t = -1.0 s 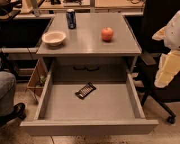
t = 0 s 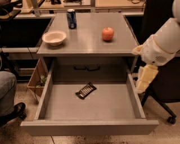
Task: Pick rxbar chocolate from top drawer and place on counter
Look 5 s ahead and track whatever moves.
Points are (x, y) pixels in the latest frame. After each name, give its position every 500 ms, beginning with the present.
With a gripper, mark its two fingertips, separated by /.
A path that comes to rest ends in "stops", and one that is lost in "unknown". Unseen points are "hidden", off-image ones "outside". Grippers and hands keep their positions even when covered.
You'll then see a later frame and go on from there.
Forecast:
robot gripper: (139, 91)/(132, 52) (123, 96)/(119, 63) (108, 99)/(108, 70) (102, 99)/(102, 71) (94, 99)/(94, 71) (91, 99)/(92, 73) (87, 100)/(90, 75) (84, 97)/(87, 79) (82, 94)/(84, 83) (82, 90)/(82, 84) (83, 87)/(83, 86)

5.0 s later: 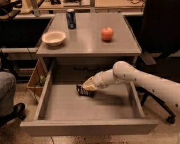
black rxbar chocolate bar: (85, 91) (87, 90) (91, 80) (96, 67) (101, 53) (103, 46) (103, 42) (103, 44) (103, 45) (103, 47) (102, 47)
robot gripper: (83, 87)/(83, 86) (85, 86)/(84, 84) (88, 77)/(88, 75) (93, 63)/(92, 61) (97, 50)/(96, 48) (100, 42)/(99, 40) (101, 38)/(100, 36) (101, 40)/(100, 38) (100, 40)/(100, 39) (100, 47)/(102, 32) (103, 51)/(104, 25)

